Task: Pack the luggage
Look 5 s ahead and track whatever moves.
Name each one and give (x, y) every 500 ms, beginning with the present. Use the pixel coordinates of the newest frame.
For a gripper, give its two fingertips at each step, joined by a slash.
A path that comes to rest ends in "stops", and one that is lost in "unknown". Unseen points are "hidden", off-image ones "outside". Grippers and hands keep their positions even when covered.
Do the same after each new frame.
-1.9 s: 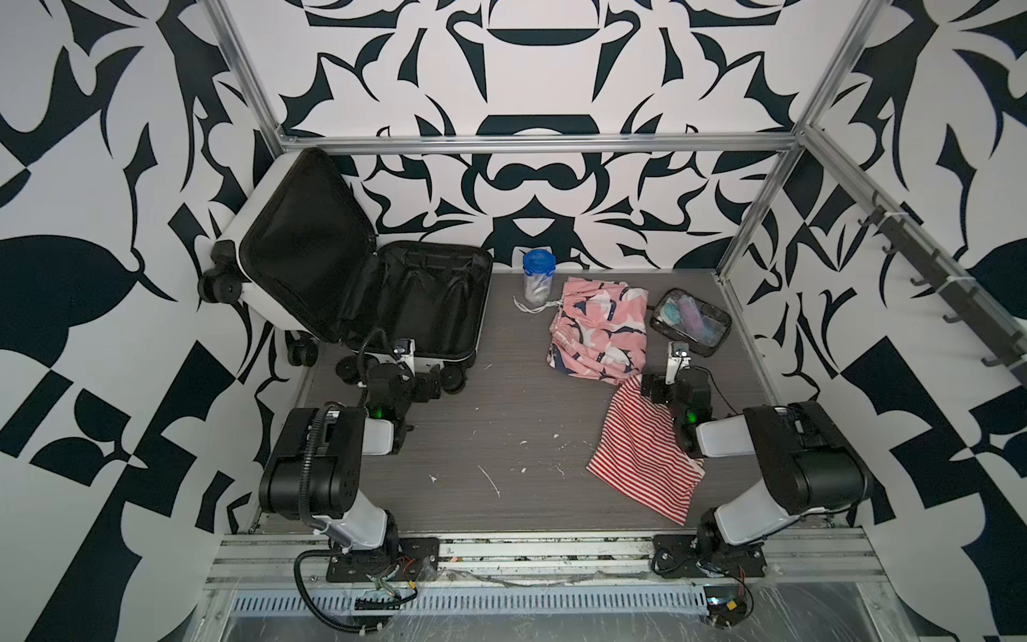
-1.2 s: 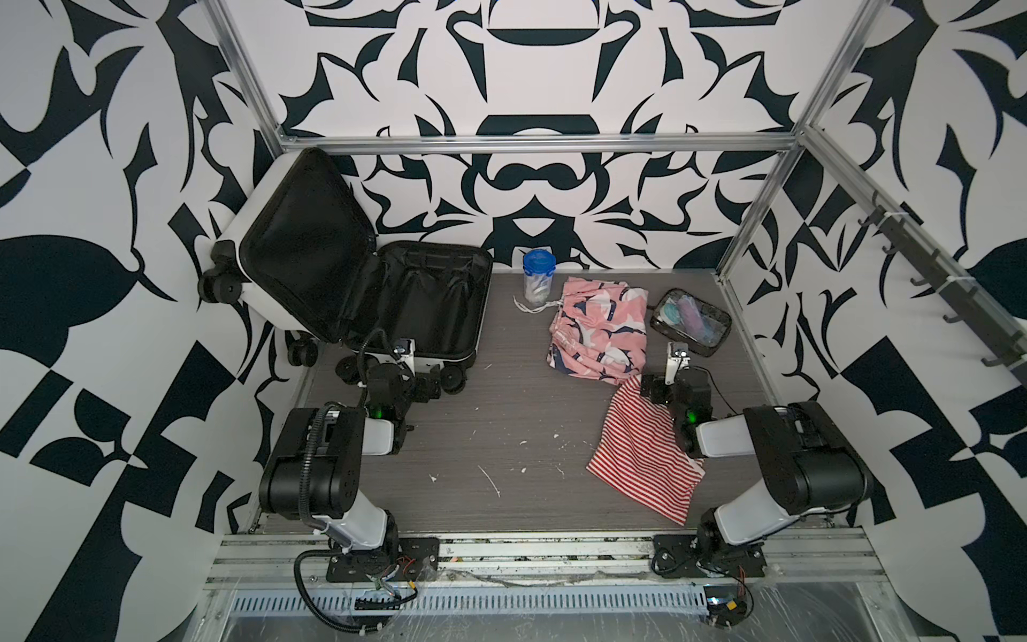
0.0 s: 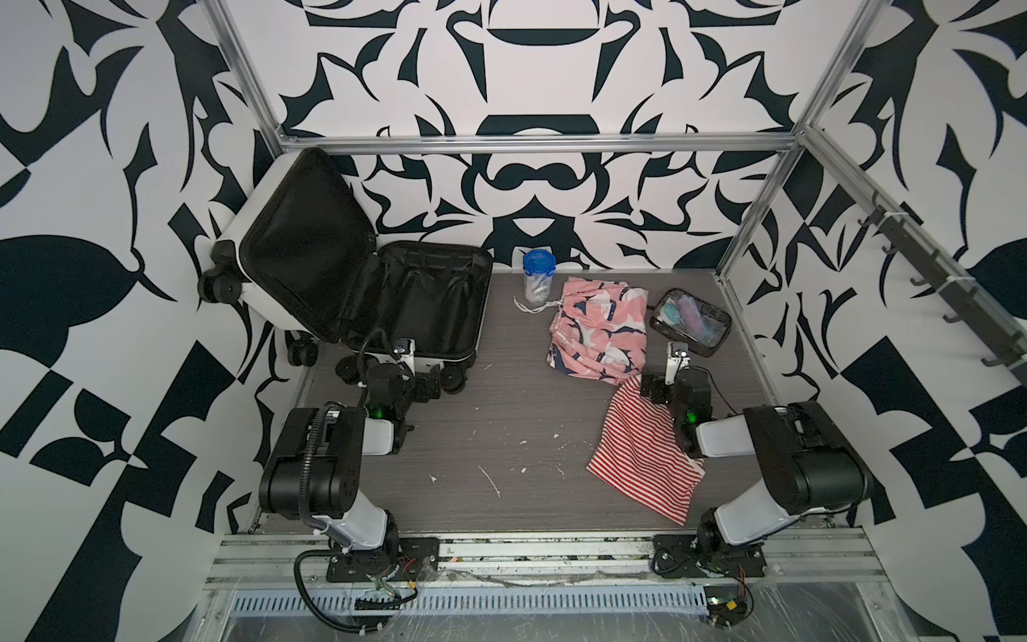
red and white striped shirt: (650, 448) (650, 448) (650, 448) (650, 448) (650, 448) (650, 448) (596, 443) (562, 438) stops
robot's left gripper: (399, 365)/(436, 366) (399, 365)/(436, 366) (391, 361)/(430, 361) (363, 318)/(400, 299) (434, 347)/(462, 332) (493, 428)/(527, 422) (476, 429)/(511, 421) (471, 442)/(506, 432) (482, 448)/(515, 436) (502, 437)/(528, 428) (510, 443)/(515, 441)
robot's right gripper: (648, 370)/(687, 370) (648, 370)/(687, 370) (651, 355)/(690, 355) (682, 338)/(723, 354) (633, 406)/(654, 416) (603, 449)/(630, 455) (551, 433)/(576, 438) (508, 402)/(534, 407) (613, 417)/(642, 431) (603, 427)/(625, 441) (602, 440)/(604, 442)

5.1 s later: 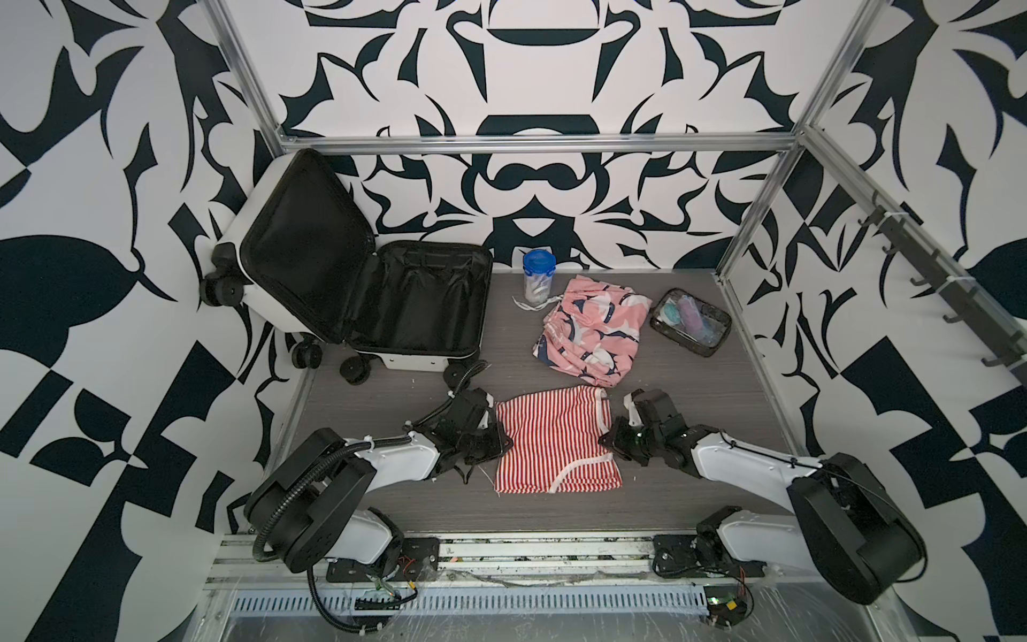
red and white striped shirt: (555, 440) (528, 390) (464, 315) (430, 306) (428, 324) stops
robot's left gripper: (511, 444)/(512, 443) (500, 375)/(501, 374) (439, 280)/(439, 280) (397, 286)/(398, 285) (379, 309)/(399, 297) (367, 300)/(389, 286) (416, 301)/(429, 293) (466, 307)/(472, 304) (464, 304)/(479, 294) (417, 300)/(447, 286) (462, 385)/(487, 371)
robot's right gripper: (601, 442)/(601, 442) (561, 386)/(562, 386) (478, 290)/(479, 290) (451, 305)/(451, 305) (444, 301)/(457, 309) (463, 288)/(480, 294) (540, 317)/(565, 318) (601, 369)/(627, 372) (607, 371)/(635, 376) (592, 365)/(618, 369) (571, 378)/(595, 381)

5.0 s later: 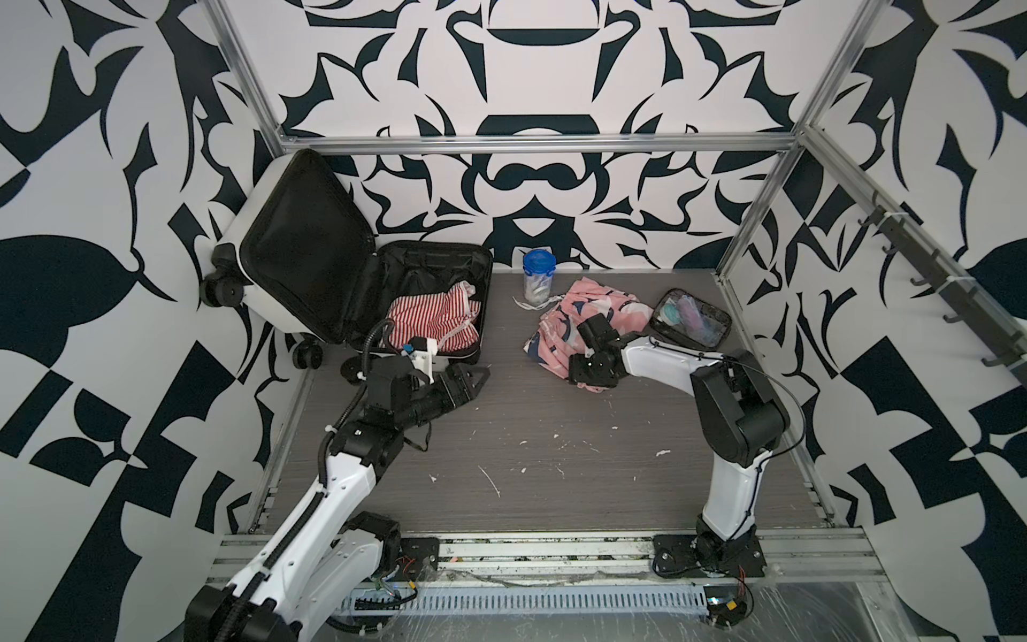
pink patterned shorts: (586, 332) (568, 376) (565, 385) (565, 385) (568, 385) (571, 382) (570, 384) (541, 344) (473, 308) (426, 308) (424, 314)
robot's left gripper: (462, 385)/(487, 371) (460, 415)/(486, 395) (481, 432)/(510, 415) (501, 417)/(528, 401) (510, 405)/(536, 389) (526, 397)/(540, 390) (535, 398)/(535, 398) (520, 340)/(521, 340) (442, 294)/(443, 294) (401, 293)/(401, 293) (399, 300)/(399, 299)
robot's right gripper: (571, 378)/(595, 381) (517, 425)/(542, 424) (601, 362)/(629, 371) (625, 375)/(651, 388) (614, 372)/(637, 384) (612, 378)/(622, 384) (610, 378)/(611, 378) (574, 334)/(575, 334) (492, 302)/(492, 302) (437, 302)/(437, 302) (453, 312)/(453, 312)

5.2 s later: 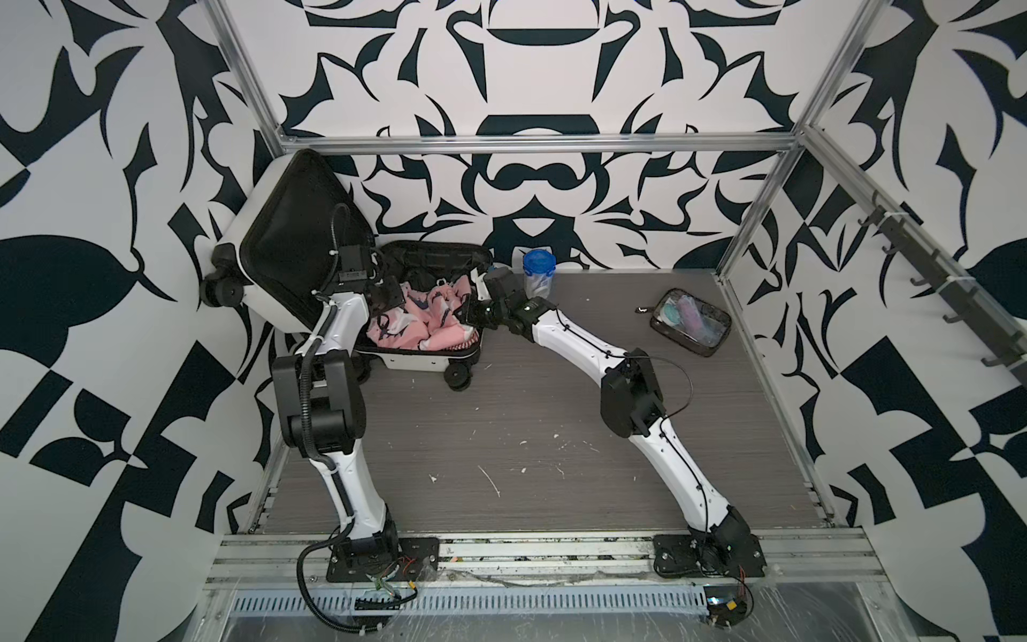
robot's left gripper: (384, 300)/(400, 293) (365, 301)/(388, 288) (359, 288)/(377, 276) (396, 314)/(402, 309) (397, 316)/(404, 311) (393, 294)/(411, 280) (384, 267)/(409, 249) (485, 303)/(513, 296) (533, 405)/(567, 406) (526, 403)/(559, 401) (518, 397)/(550, 392)
robot's right gripper: (455, 314)/(456, 314) (459, 309)/(471, 312) (463, 282)/(475, 283) (437, 328)/(443, 328) (451, 328)/(456, 328) (447, 300)/(459, 299) (586, 277)/(610, 280) (702, 315)/(723, 332) (720, 345)/(734, 368) (710, 351)/(718, 368) (712, 344)/(717, 359)

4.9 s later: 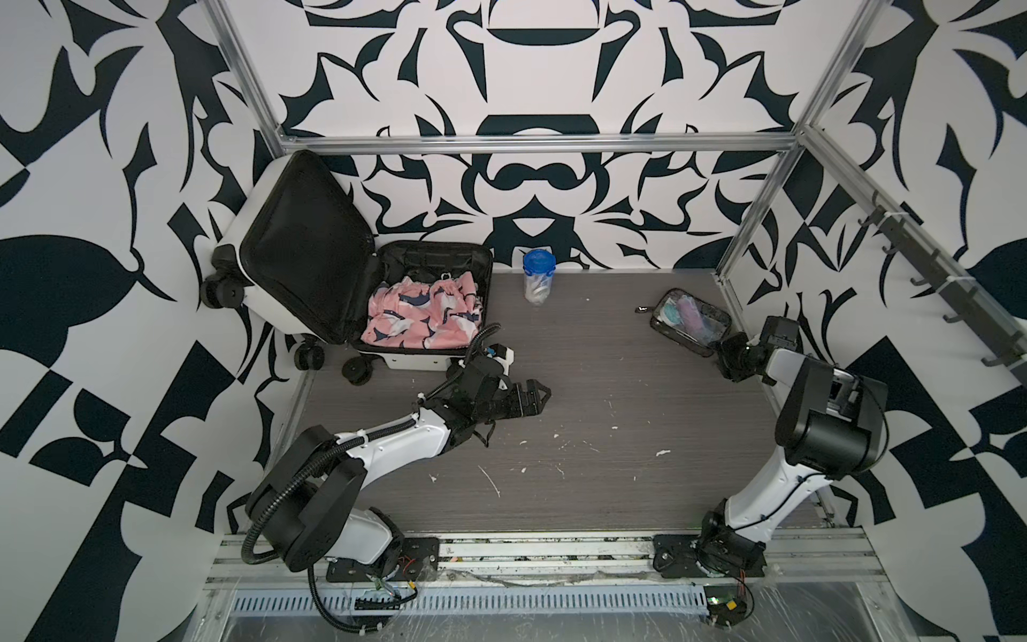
clear toiletry pouch with black trim: (690, 321) (690, 321) (688, 318) (660, 331) (601, 368) (592, 389) (592, 389) (592, 390) (561, 363) (517, 325) (452, 312)
robot's left gripper: (518, 397)/(550, 392) (518, 397)/(550, 392) (517, 395)/(549, 391) (510, 389)/(542, 382) (510, 382)/(540, 373) (527, 388)/(552, 381) (539, 378)/(560, 376) (549, 382)/(565, 382) (557, 382)/(558, 382) (501, 330)/(502, 330) (420, 309)/(420, 309)
robot's right gripper: (712, 345)/(717, 361) (715, 336)/(718, 349) (712, 340)/(712, 342) (687, 351)/(687, 351) (630, 389)/(630, 389) (627, 408)/(627, 408) (625, 401)/(639, 413) (625, 399)/(634, 407) (621, 394)/(621, 394) (561, 331)/(561, 331) (472, 313)/(472, 313)

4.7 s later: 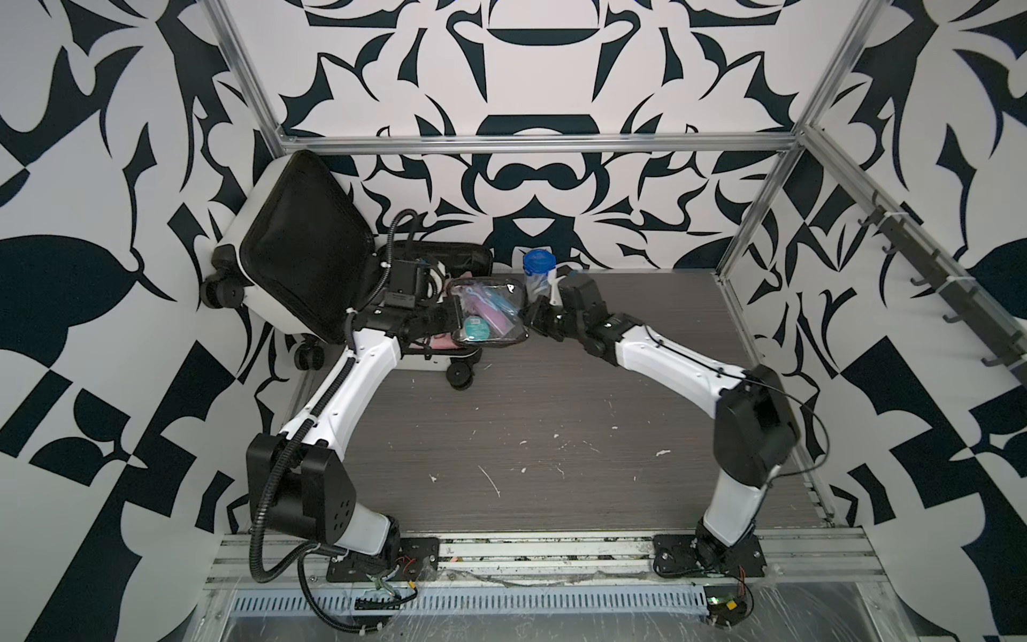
clear toiletry pouch with black trim: (488, 311) (428, 313) (417, 318) (417, 323) stops
robot's left gripper: (461, 313)/(462, 313) (406, 309)/(407, 309) (393, 324)/(393, 323) (379, 318)/(399, 305) (411, 307)/(429, 296) (422, 321)/(438, 310) (418, 295)/(447, 280) (468, 280)/(500, 281) (501, 258)/(535, 266) (515, 279)/(544, 290) (520, 286)/(547, 298)
robot's right gripper: (520, 315)/(521, 315) (454, 318)/(454, 318) (445, 316)/(445, 317) (436, 321)/(447, 326) (461, 299)/(477, 303) (553, 314)/(573, 320) (577, 312)/(602, 319) (587, 311)/(614, 317) (587, 327)/(613, 331) (611, 363)/(638, 369) (616, 366)/(643, 374)

